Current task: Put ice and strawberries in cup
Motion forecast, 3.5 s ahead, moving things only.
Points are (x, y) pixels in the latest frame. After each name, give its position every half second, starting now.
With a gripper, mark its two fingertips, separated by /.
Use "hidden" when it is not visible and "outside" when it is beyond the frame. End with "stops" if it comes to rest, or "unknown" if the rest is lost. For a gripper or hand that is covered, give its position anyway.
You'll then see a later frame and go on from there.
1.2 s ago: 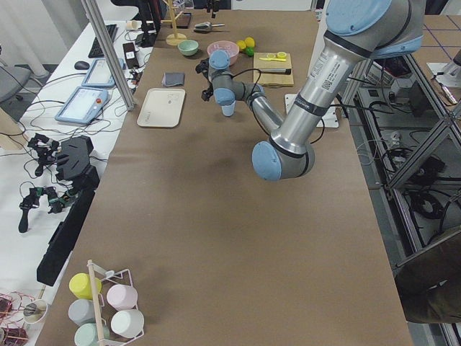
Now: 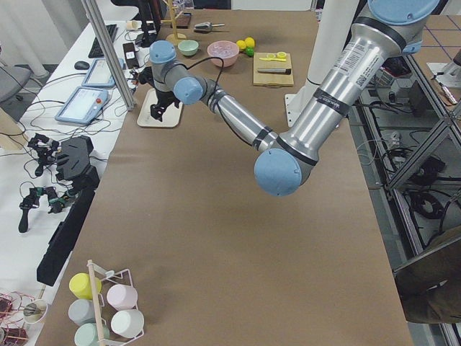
robot's left gripper: (162, 120)/(177, 108) (146, 144)/(162, 130) (146, 175)/(160, 157) (149, 186)/(162, 166) (155, 194)/(167, 174) (158, 199)/(169, 179) (160, 210)/(170, 189) (161, 214)/(171, 193)
robot's right gripper: (218, 1)/outside (218, 2)/outside (216, 8)/(214, 0) stops

